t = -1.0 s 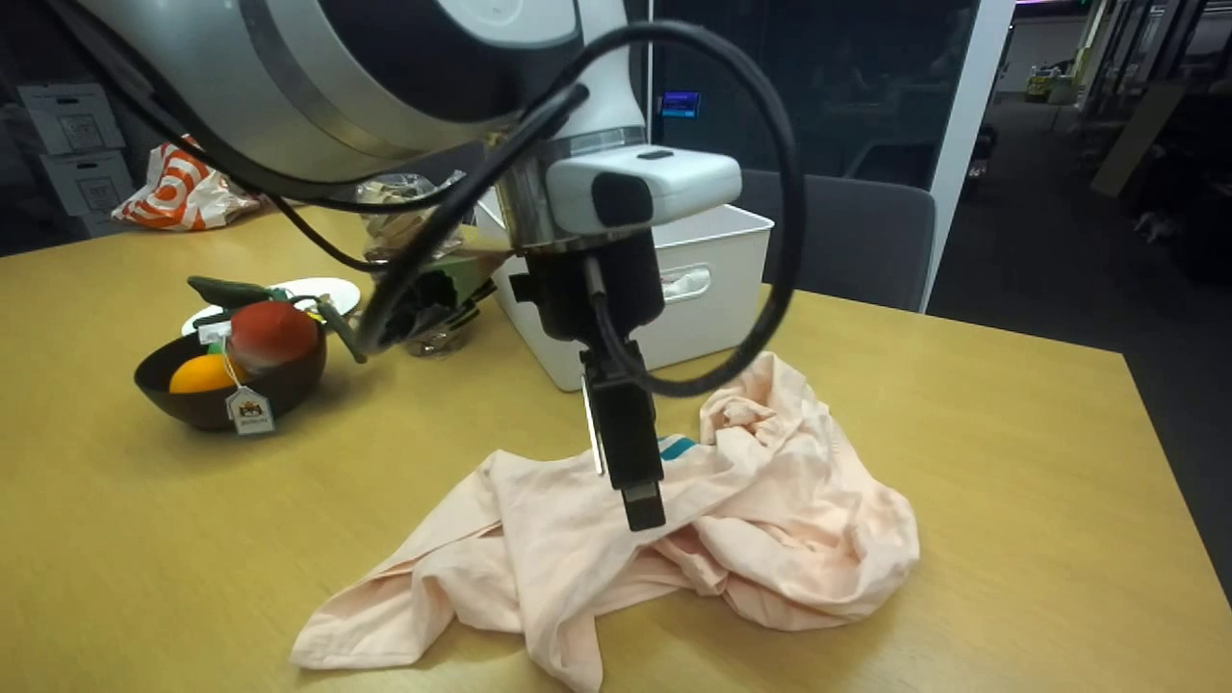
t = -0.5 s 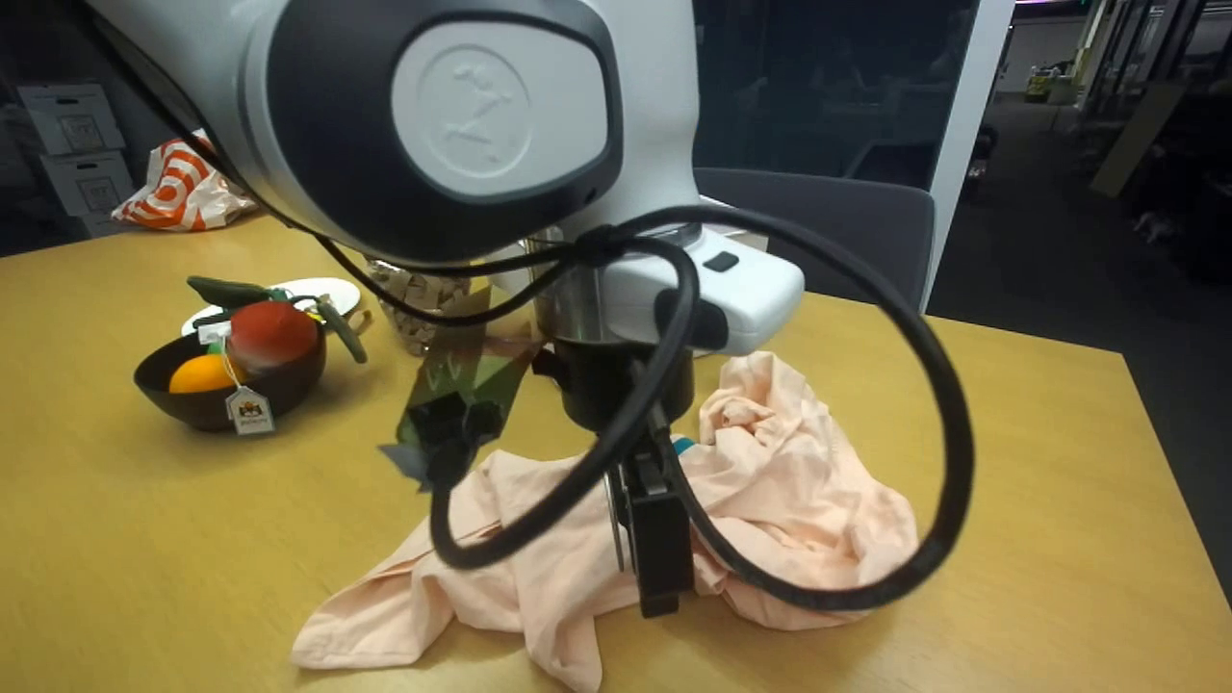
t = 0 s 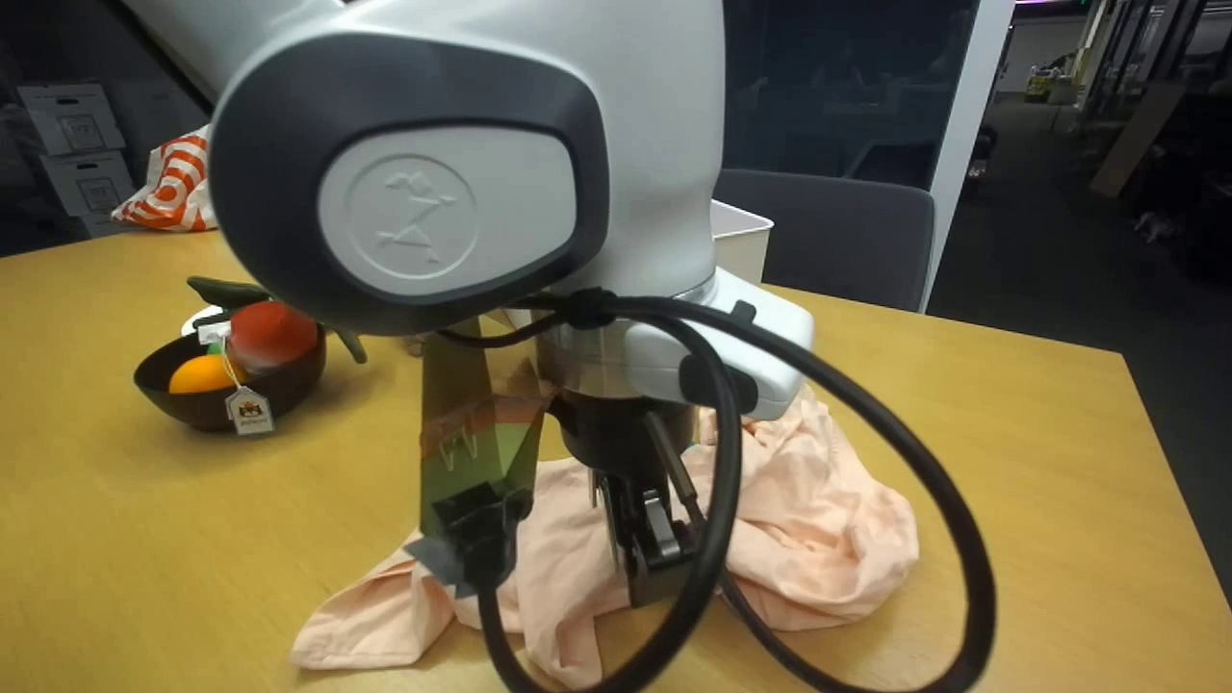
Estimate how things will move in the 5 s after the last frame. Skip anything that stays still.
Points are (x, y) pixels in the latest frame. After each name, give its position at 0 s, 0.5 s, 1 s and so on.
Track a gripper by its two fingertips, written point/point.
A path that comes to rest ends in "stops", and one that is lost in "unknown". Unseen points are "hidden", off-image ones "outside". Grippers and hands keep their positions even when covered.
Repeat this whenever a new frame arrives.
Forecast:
pale pink shirt: (654, 529) (654, 529) (654, 529) (654, 530) (654, 531) (654, 528) (652, 523) (645, 510) (627, 496) (570, 490) (532, 497)
gripper: (649, 603)/(625, 543) (645, 587)/(635, 569) (634, 565)/(623, 548) (607, 612)/(578, 566) (616, 629)/(580, 566) (595, 600)/(592, 593) (590, 547)/(589, 545) (563, 432)/(562, 431) (476, 356)/(475, 355) (394, 344)/(392, 344) (314, 366)/(310, 363)

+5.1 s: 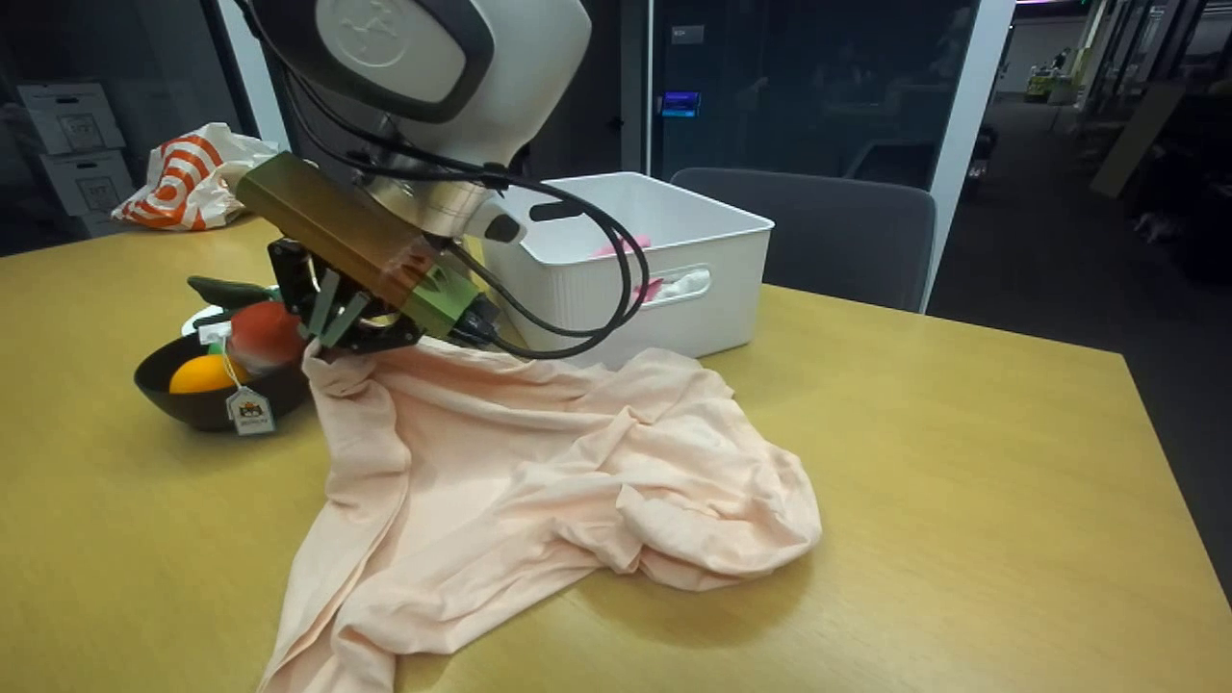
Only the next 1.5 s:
gripper: (311, 369)/(305, 366) (358, 386)/(300, 351) (459, 387)/(367, 349) (525, 382)/(435, 352)

